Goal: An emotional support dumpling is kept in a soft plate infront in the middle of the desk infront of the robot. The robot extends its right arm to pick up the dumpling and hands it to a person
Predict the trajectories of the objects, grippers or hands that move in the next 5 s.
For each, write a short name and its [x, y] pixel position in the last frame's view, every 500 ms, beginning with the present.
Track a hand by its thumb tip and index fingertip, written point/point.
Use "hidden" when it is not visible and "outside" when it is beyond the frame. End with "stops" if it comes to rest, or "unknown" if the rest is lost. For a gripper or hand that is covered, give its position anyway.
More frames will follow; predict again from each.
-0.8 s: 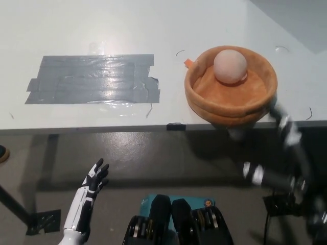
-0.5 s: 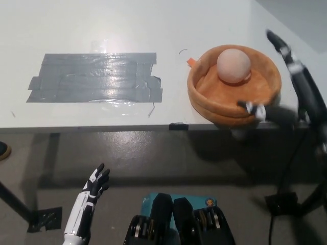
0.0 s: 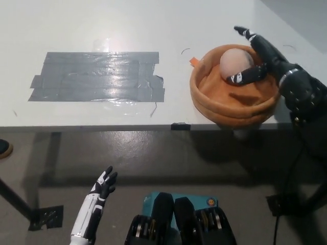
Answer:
pale pink plush dumpling: [235, 66] [235, 66] [235, 66] [236, 66] [237, 68] [238, 68] [234, 40] [228, 0] hidden [177, 16] [171, 35]
left robot hand: [108, 179]/[111, 166] [110, 174]/[115, 162] [111, 173]/[116, 161] [111, 170]/[116, 159] [111, 169]/[116, 157] [110, 166]/[115, 153] [109, 155]/[115, 142] [109, 141]/[116, 128] [110, 138]/[118, 125] [112, 136]/[120, 123] [115, 134]/[123, 121]
right robot hand: [227, 80]/[235, 28] [219, 80]/[222, 34] [219, 80]/[222, 34] [225, 87]/[225, 43] [229, 84]/[231, 50] [230, 73]/[237, 52] [227, 43]/[234, 29] [222, 2]/[230, 0] outside [170, 18]/[180, 0] [162, 39]/[171, 15]
human hand: outside outside outside outside outside outside outside outside [134, 61]/[151, 87] [132, 77]/[152, 99] [134, 72]/[152, 93]

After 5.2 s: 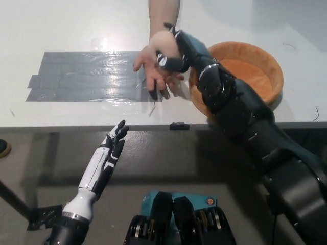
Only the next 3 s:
pale pink plush dumpling: [166, 47] [159, 53] hidden hidden hidden hidden hidden
left robot hand: [115, 133]/[124, 120] [115, 132]/[125, 119] [117, 129]/[126, 117] [117, 129]/[126, 117] [115, 130]/[124, 117] [114, 143]/[122, 131] [117, 153]/[125, 140]
right robot hand: [157, 53]/[165, 24] [150, 83]/[165, 37] [153, 23]/[176, 0] [168, 69]/[187, 3] [204, 165]/[224, 96] [216, 190]/[234, 140] [218, 203]/[234, 154]
human hand: [135, 70]/[151, 90] [138, 50]/[150, 78] outside outside outside outside outside

